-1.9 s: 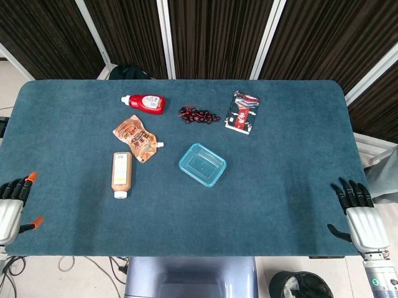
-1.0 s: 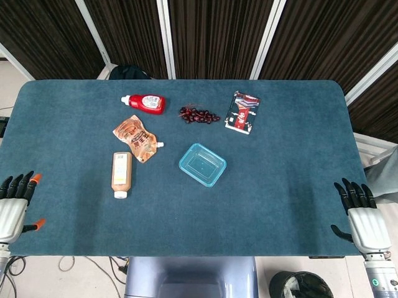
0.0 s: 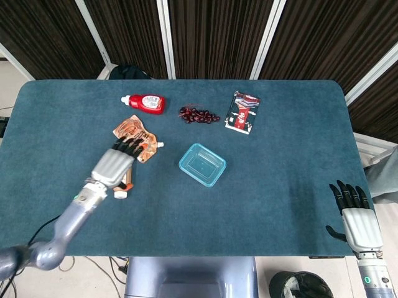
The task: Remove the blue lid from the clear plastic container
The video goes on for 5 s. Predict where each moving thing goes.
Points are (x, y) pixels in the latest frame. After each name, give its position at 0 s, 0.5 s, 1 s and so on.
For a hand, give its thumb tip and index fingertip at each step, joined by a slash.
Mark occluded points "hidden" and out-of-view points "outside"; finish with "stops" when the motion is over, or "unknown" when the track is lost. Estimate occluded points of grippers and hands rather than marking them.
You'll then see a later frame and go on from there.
blue plastic lid: (203, 165) (203, 165) (203, 165) (204, 165) (207, 164) (202, 176) (201, 186) (205, 188) (206, 189) stops
clear plastic container: (203, 165) (203, 165) (203, 165) (204, 165) (207, 165) (202, 177) (201, 186) (205, 188) (206, 189) stops
left robot hand: (132, 185)/(146, 145) (169, 180)/(189, 144) (186, 180)/(206, 146) (192, 178)/(213, 144) (195, 178)/(216, 143) (187, 189)/(213, 155) (186, 198)/(213, 165) (191, 200)/(217, 166) (192, 201)/(218, 168) stops
right robot hand: (326, 226)/(330, 184) (325, 227)/(330, 184) (325, 227)/(330, 184) (325, 227)/(330, 185) (325, 228)/(331, 186) (322, 230)/(326, 187) (288, 233)/(287, 190) (236, 234)/(230, 193) (215, 217)/(213, 180) (212, 217)/(210, 183) (212, 215)/(211, 179)

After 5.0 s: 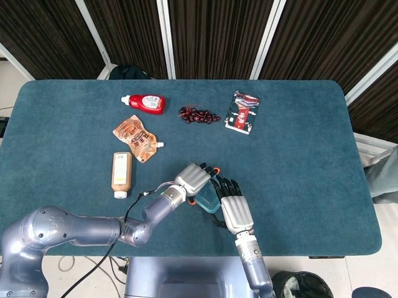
blue plastic lid: (207, 191) (208, 191) (208, 191) (209, 191) (209, 190) (212, 191) (212, 191) (214, 191) (215, 192) (215, 194) (214, 196)
clear plastic container: (207, 192) (208, 192) (208, 192) (209, 191) (209, 190) (211, 191) (211, 192) (213, 193) (213, 194) (214, 196) (213, 198)
left robot hand: (193, 204)/(218, 169) (194, 203)/(219, 169) (194, 204)/(219, 169) (195, 203)/(220, 168) (194, 202)/(219, 168) (196, 202)/(221, 170) (196, 203)/(222, 170) (198, 205)/(223, 172) (199, 205)/(223, 173) (200, 207)/(225, 174) (197, 208)/(225, 175)
right robot hand: (212, 215)/(211, 179) (212, 214)/(214, 179) (212, 214)/(214, 179) (213, 212)/(220, 176) (214, 210)/(220, 174) (216, 210)/(220, 174) (216, 211)/(218, 173) (218, 210)/(219, 171) (218, 210)/(220, 170) (221, 212)/(219, 184) (224, 213)/(220, 189)

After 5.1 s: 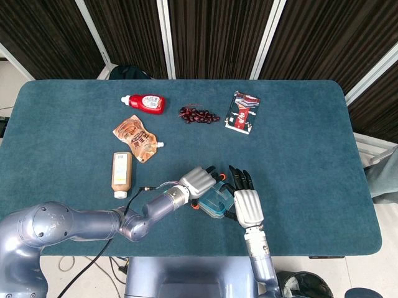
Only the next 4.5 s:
blue plastic lid: (214, 196) (211, 196) (211, 195) (212, 191) (212, 189) (212, 186) (216, 183) (224, 177) (258, 168) (281, 185)
clear plastic container: (213, 198) (210, 197) (210, 197) (211, 193) (210, 192) (204, 191) (199, 184) stops
left robot hand: (197, 208)/(225, 176) (193, 207)/(221, 176) (192, 206)/(221, 176) (192, 201)/(223, 170) (191, 200)/(222, 169) (183, 194)/(215, 164) (181, 188)/(213, 157) (182, 179)/(211, 146) (167, 174)/(191, 137) (125, 186)/(145, 145)
right robot hand: (225, 213)/(221, 189) (223, 212)/(222, 202) (224, 210)/(223, 201) (226, 209)/(225, 199) (229, 206)/(228, 196) (230, 205)/(229, 194) (229, 204)/(229, 196) (236, 198)/(236, 191) (268, 189)/(269, 181) (294, 202)/(297, 167)

